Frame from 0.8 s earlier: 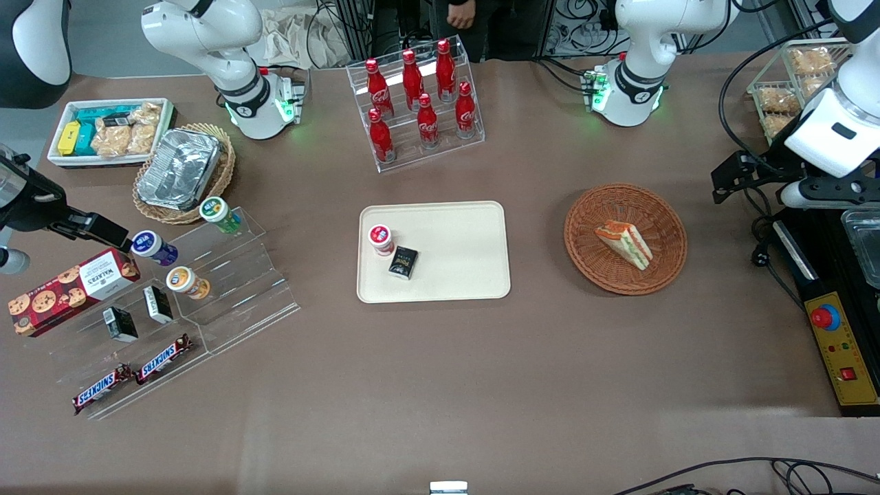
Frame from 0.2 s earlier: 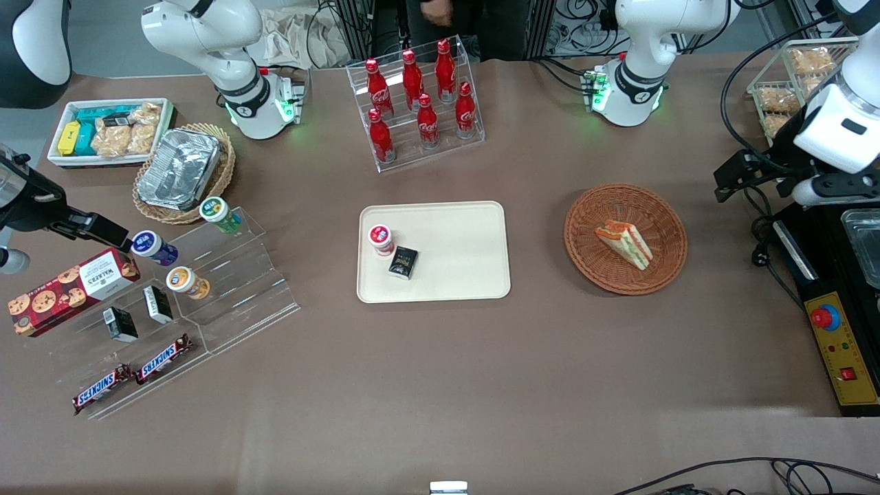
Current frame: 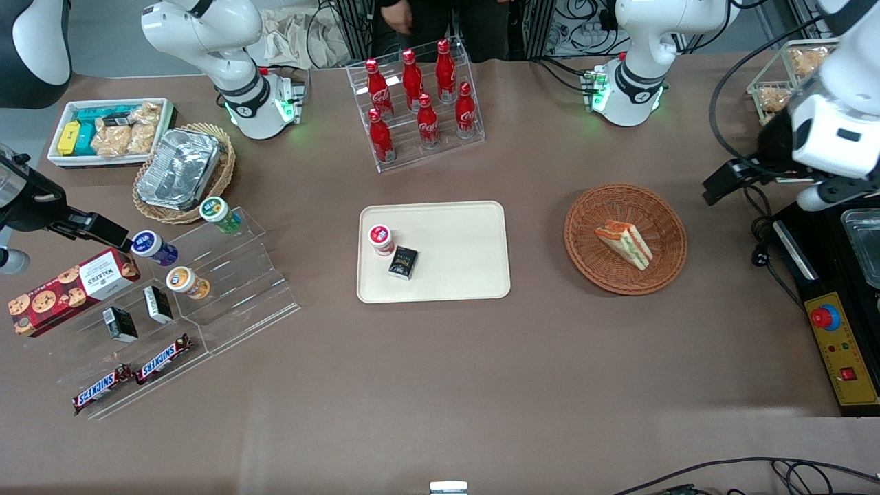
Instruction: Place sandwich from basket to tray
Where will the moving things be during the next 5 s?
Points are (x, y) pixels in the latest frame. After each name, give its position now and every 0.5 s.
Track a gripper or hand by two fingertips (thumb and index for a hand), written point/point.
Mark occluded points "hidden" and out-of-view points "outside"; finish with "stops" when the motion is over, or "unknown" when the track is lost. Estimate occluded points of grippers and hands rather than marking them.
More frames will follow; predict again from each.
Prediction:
wrapped triangular sandwich: (624, 245) (624, 245) (624, 245) (624, 245) (624, 245) (624, 245) (626, 243) (644, 235) (631, 229) (574, 232) (518, 234)
human hand on the left: (410, 22)/(406, 33) (374, 18)/(371, 30) (370, 21)/(368, 32) (369, 21)/(366, 32) (369, 17)/(366, 28) (368, 12)/(366, 22) (366, 10)/(364, 21) (364, 14)/(362, 25) (367, 16)/(364, 27) (372, 15)/(369, 26) (377, 14)/(374, 25)
gripper: (709, 202)/(757, 184) (663, 210)/(698, 180) (640, 239)/(663, 208) (622, 255)/(641, 223) (618, 258)/(638, 228) (616, 256)/(631, 233) (621, 251)/(628, 240) (640, 233)/(646, 227) (655, 218)/(664, 215) (582, 206)/(592, 205) (506, 216)/(515, 215)

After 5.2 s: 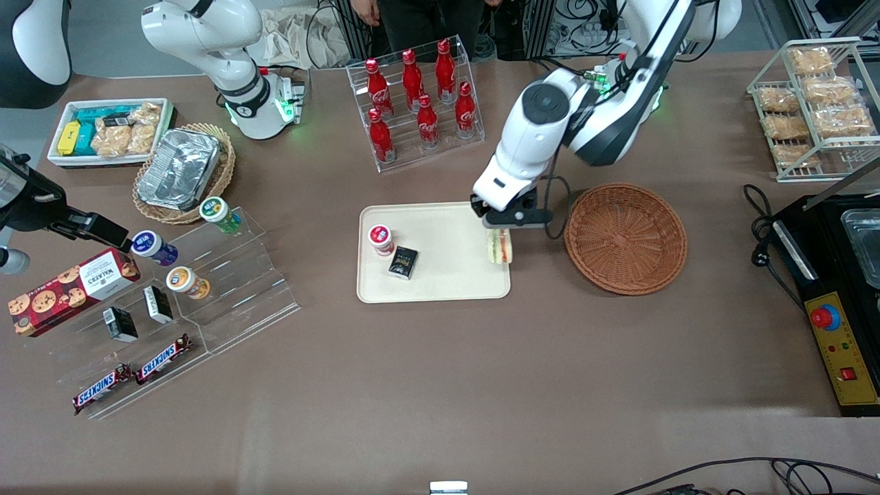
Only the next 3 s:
human hand on the left: (378, 14)/(375, 25) (374, 13)/(371, 23) (370, 11)/(367, 21) (374, 13)/(372, 23) (369, 11)/(366, 21) (383, 11)/(380, 20) (330, 4)/(325, 12)
human hand on the right: (485, 1)/(491, 7) (485, 1)/(490, 7) (485, 1)/(490, 7) (486, 4)/(491, 11) (485, 5)/(491, 14) (479, 3)/(485, 10) (527, 3)/(532, 10)
gripper: (491, 222)/(499, 222) (480, 233)/(488, 233) (479, 238)/(488, 238) (474, 235)/(507, 234) (535, 222)/(579, 216) (608, 217)/(658, 211) (655, 195)/(709, 194)

